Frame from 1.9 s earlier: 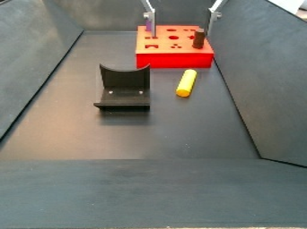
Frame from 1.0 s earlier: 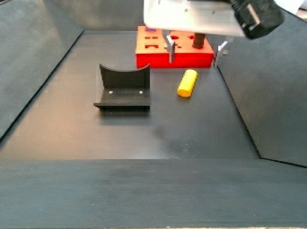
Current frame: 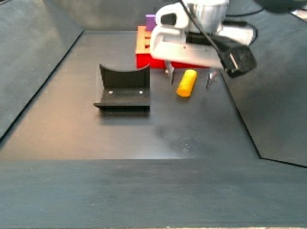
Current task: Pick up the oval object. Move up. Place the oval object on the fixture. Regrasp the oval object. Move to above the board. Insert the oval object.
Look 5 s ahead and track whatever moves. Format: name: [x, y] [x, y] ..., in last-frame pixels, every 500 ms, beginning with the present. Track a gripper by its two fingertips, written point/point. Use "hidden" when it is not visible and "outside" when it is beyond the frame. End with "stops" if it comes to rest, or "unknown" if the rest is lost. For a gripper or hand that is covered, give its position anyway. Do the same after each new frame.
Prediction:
yellow oval peg: [187, 83] [188, 83] [189, 84] [189, 84] [190, 84] [191, 72] [193, 54] [197, 32] [197, 19] [181, 22] [163, 26]
gripper: [173, 84]/[204, 90] [173, 91]/[204, 96] [179, 92]/[198, 95] [180, 91]/[194, 93] [181, 92]/[195, 94] [181, 82]/[196, 84] [183, 64]/[198, 67] [186, 41]/[203, 44] [188, 25]/[206, 27] [170, 31]/[187, 32] [152, 34]/[168, 35]

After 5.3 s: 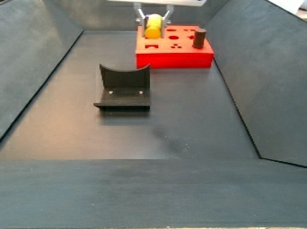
yellow oval peg: [154, 27] [137, 16] [131, 23] [125, 29] [125, 57] [125, 77] [123, 81] stops
gripper: [144, 35]/[159, 36] [127, 28]/[145, 29] [118, 30]/[138, 30] [113, 34]/[132, 33] [116, 62]/[134, 62] [117, 84]/[132, 84] [107, 95]/[141, 95] [102, 77]/[139, 77] [99, 57]/[138, 56] [99, 25]/[139, 23] [100, 8]/[140, 5]

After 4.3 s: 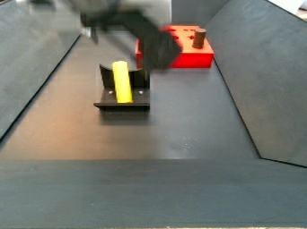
yellow oval peg: [122, 82] [122, 82] [122, 82] [122, 82] [122, 82] [122, 82] [122, 82] [122, 82] [123, 82] [125, 82] [117, 61]
gripper: [98, 41]/[137, 40] [100, 7]/[140, 4] [100, 9]/[140, 5] [100, 11]/[140, 6] [100, 9]/[142, 6] [100, 6]/[143, 5] [100, 11]/[143, 9] [107, 44]/[145, 41] [109, 68]/[145, 65] [116, 77]/[137, 76] [110, 55]/[126, 55]

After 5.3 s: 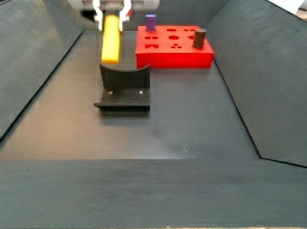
yellow oval peg: [111, 40] [106, 9] [105, 1] hidden hidden hidden hidden hidden [172, 0] [170, 5] [171, 10]
gripper: [105, 34]/[121, 34] outside outside outside outside outside outside outside outside outside [165, 7]/[176, 7]

